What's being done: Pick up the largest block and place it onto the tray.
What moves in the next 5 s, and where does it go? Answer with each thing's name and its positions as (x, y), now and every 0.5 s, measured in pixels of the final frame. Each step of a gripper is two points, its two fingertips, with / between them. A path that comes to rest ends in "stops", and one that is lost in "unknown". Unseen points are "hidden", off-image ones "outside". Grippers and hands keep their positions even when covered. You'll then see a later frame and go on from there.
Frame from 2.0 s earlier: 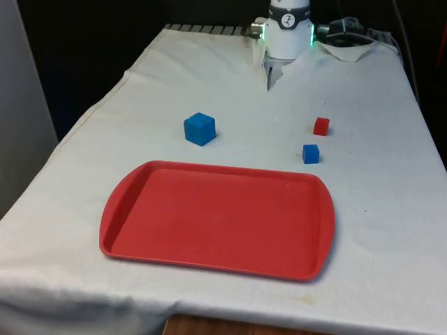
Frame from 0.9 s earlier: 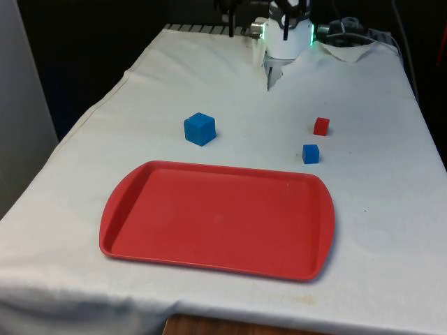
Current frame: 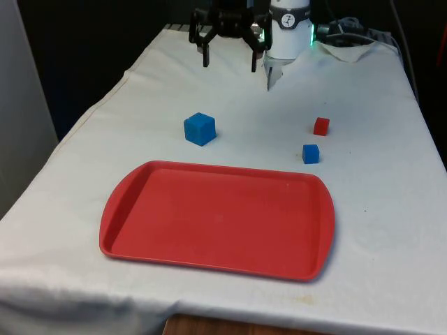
large blue block: (200, 129) (200, 129) (200, 129) (200, 129) (200, 129) (200, 129) (200, 129) (197, 129) (194, 128) (192, 112) (191, 100)
black robot gripper: (205, 66)/(254, 72) (197, 79)/(242, 87) (188, 90)/(230, 99) (184, 95)/(225, 105) (184, 102)/(224, 113) (184, 110)/(222, 122) (181, 117)/(218, 131) (182, 121)/(212, 134) (184, 124)/(206, 135) (181, 110)/(205, 119) (179, 96)/(204, 106)

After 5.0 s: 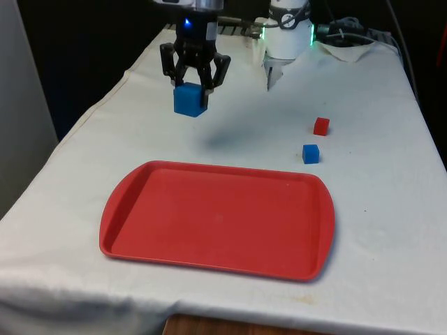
large blue block: (191, 100) (185, 104) (181, 113) (182, 126) (194, 154) (201, 180) (204, 195) (205, 200) stops
black robot gripper: (179, 96)/(204, 106) (173, 101)/(200, 112) (168, 110)/(196, 121) (168, 123)/(197, 135) (179, 151)/(209, 162) (187, 177)/(217, 188) (187, 192)/(221, 202) (182, 196)/(226, 205) (177, 187)/(228, 197) (175, 160)/(229, 169) (177, 131)/(231, 139)

